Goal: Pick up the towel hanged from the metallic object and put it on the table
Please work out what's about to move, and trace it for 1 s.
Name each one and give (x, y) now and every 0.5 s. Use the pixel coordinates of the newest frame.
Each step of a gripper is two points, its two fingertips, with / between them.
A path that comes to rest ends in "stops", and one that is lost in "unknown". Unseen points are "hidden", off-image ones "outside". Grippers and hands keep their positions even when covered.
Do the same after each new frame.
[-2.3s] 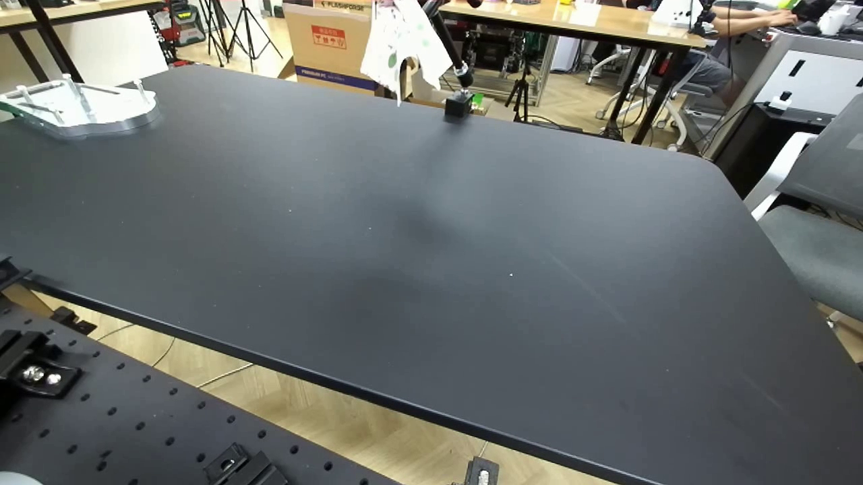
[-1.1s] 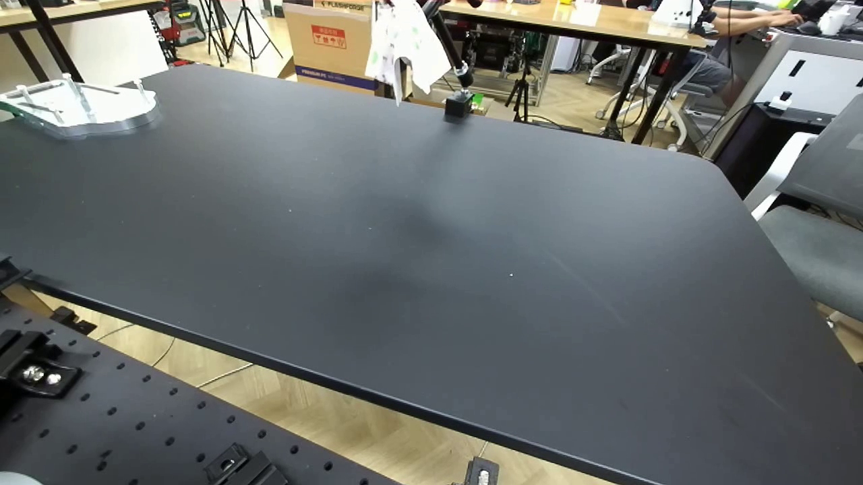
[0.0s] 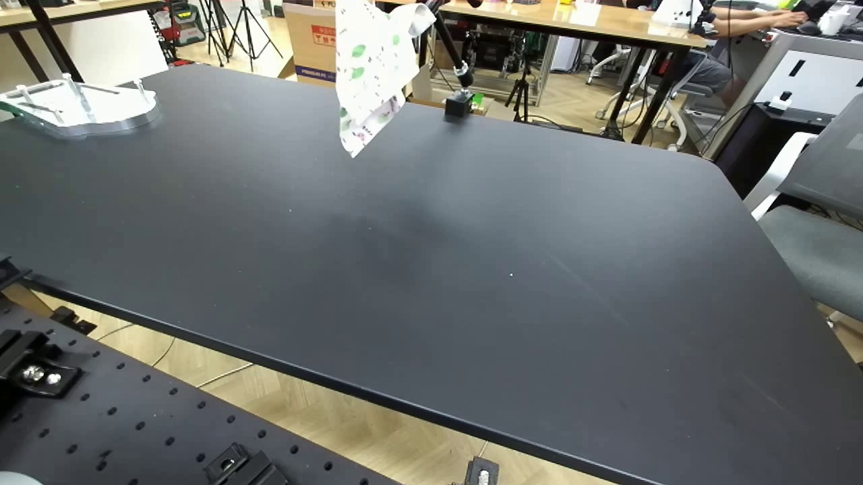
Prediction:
white patterned towel: (374, 69) (361, 102) (330, 133)
black robot gripper: outside (342, 39)/(349, 35) (318, 61)/(330, 55)

